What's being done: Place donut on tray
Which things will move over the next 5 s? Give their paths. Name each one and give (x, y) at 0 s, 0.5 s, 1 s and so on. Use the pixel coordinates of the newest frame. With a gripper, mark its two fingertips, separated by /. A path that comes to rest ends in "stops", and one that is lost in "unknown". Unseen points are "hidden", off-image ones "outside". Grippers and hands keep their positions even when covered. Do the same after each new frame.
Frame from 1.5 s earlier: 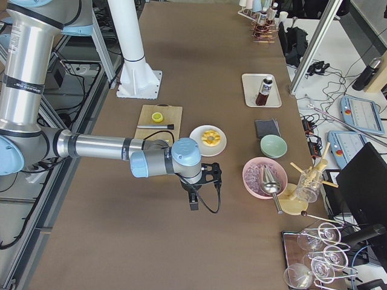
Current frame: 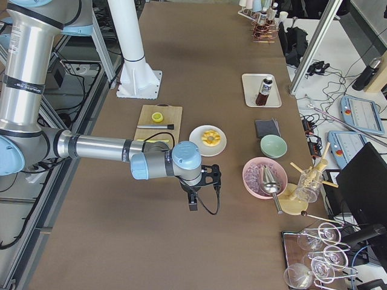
white plate: (208, 141) (208, 141) (208, 141) (208, 141) (208, 141) (208, 140) (211, 132) (213, 125) (214, 110) (212, 87) (210, 69)
yellow donut: (210, 138) (210, 138) (210, 138) (210, 138) hidden hidden hidden hidden (216, 119) hidden (212, 68)
robot's left gripper: outside outside outside outside outside outside outside outside outside (212, 14)/(211, 17) (208, 32)/(208, 36)
robot's right gripper: (193, 185)/(194, 206) (192, 185)/(193, 205) (195, 179)/(198, 199) (203, 165)/(205, 182) (209, 153)/(209, 167) (211, 151)/(210, 163) (209, 155)/(209, 158) (210, 149)/(210, 150) (213, 122)/(213, 123) (210, 96)/(210, 97) (207, 80)/(207, 80)

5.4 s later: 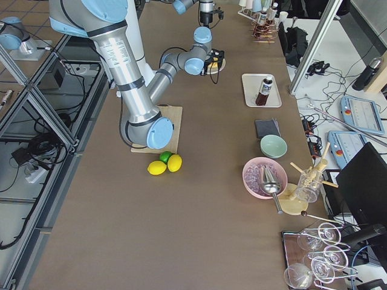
white plate: (210, 63) (209, 60) (208, 57) (207, 57) (218, 60) (228, 63) (238, 69) (249, 76) (258, 82) stops
yellow donut: (213, 62) (211, 58) (210, 56) (209, 56) (219, 59) (230, 62) (240, 67) (251, 74) (259, 79) stops
robot's left gripper: (207, 39)/(207, 43) (206, 42)/(206, 45) (205, 44)/(206, 46) (205, 46)/(205, 46) (209, 49)/(209, 49) (222, 50)/(222, 50) (239, 57)/(239, 57) (250, 65)/(250, 65) (251, 72)/(251, 72) stops
robot's right gripper: (205, 74)/(205, 74) (204, 71)/(203, 72) (202, 67)/(201, 68) (200, 67)/(200, 67) (200, 62)/(199, 67) (203, 63)/(199, 76) (204, 77)/(201, 91) (205, 99)/(204, 113) (203, 120)/(206, 136) (203, 132)/(207, 148) (203, 136)/(207, 153)

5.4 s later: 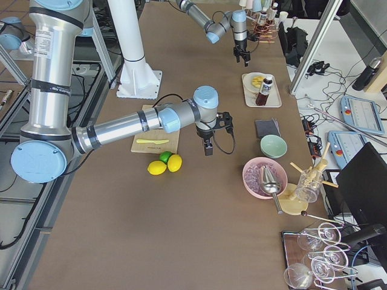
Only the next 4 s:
robot's left gripper: (241, 59)/(248, 63) (231, 32)/(234, 38) (226, 5)/(224, 12) outside outside outside outside outside outside
robot's right gripper: (203, 137)/(207, 154) (201, 143)/(205, 160) (200, 146)/(204, 163) (200, 149)/(204, 166) (200, 153)/(203, 171) (196, 160)/(198, 179) (194, 164)/(196, 183) stops

